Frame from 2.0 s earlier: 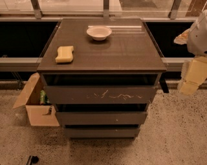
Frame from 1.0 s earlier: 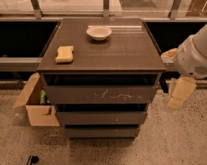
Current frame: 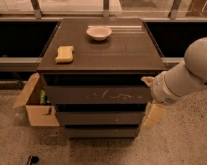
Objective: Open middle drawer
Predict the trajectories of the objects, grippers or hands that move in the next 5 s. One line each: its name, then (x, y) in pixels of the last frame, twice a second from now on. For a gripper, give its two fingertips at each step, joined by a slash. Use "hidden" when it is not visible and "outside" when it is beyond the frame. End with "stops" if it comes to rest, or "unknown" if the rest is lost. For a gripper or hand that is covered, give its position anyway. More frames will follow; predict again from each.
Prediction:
robot gripper: (141, 79)/(145, 127) (134, 89)/(139, 137) (126, 107)/(135, 153) (124, 113)/(131, 155) (123, 114)/(129, 155) (126, 114)/(131, 154) (131, 112)/(136, 150) (133, 111)/(136, 145) (133, 108)/(135, 141) (132, 106)/(134, 136) (131, 108)/(132, 134)

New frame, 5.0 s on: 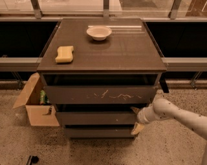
dark gray drawer: (101, 117) (101, 117) (101, 119) (101, 120) (101, 120) (101, 119) (101, 119) (101, 119) (101, 119) (101, 121) (101, 125)
robot gripper: (131, 108)/(132, 134) (129, 110)/(128, 128) (128, 115)/(128, 122) (127, 117)/(128, 123) (127, 117)/(128, 123) (128, 114)/(129, 128) (130, 108)/(132, 138) (128, 109)/(132, 139) (126, 113)/(130, 140) (125, 119)/(127, 135) (125, 129)/(127, 137)

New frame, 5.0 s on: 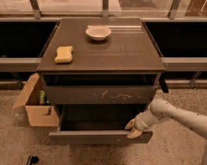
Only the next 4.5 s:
dark gray drawer: (101, 125) (101, 126) (101, 126) (101, 126) (101, 126) (101, 126) (101, 126) (101, 129) stops
robot gripper: (125, 129)/(127, 137) (125, 131)/(127, 140) (125, 132)/(127, 141) (125, 132)/(127, 141) (124, 129)/(128, 144) (123, 127)/(130, 150) (124, 131)/(133, 155) (125, 134)/(131, 153) (129, 130)/(140, 160) (132, 127)/(145, 164)

